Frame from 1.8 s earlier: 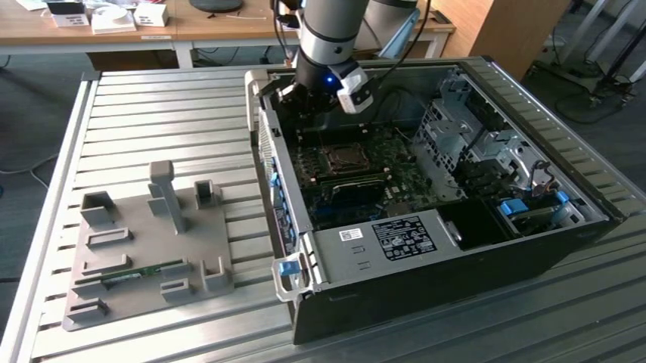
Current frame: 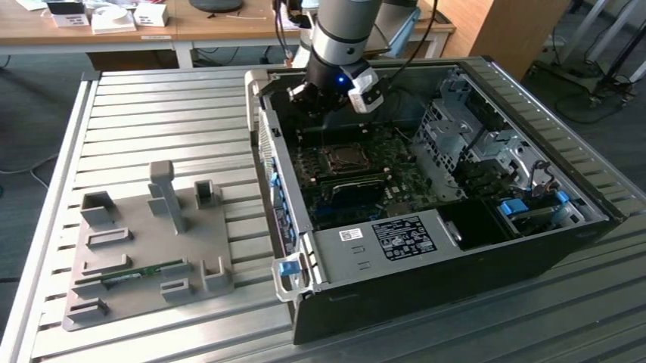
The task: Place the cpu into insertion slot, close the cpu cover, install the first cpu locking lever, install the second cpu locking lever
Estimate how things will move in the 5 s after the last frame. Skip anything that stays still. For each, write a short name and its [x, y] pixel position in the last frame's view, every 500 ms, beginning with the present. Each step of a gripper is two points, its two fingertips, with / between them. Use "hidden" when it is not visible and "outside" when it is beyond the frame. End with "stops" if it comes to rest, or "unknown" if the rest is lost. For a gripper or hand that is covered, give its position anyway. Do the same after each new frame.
gripper: [319, 121]/[319, 121] [326, 120]/[325, 120] [330, 120]/[329, 120] [330, 120]/[330, 120] [331, 120]/[331, 120] [332, 120]/[332, 120] [332, 120]/[332, 120] [334, 119]/[334, 119] [334, 119]/[334, 119] stops

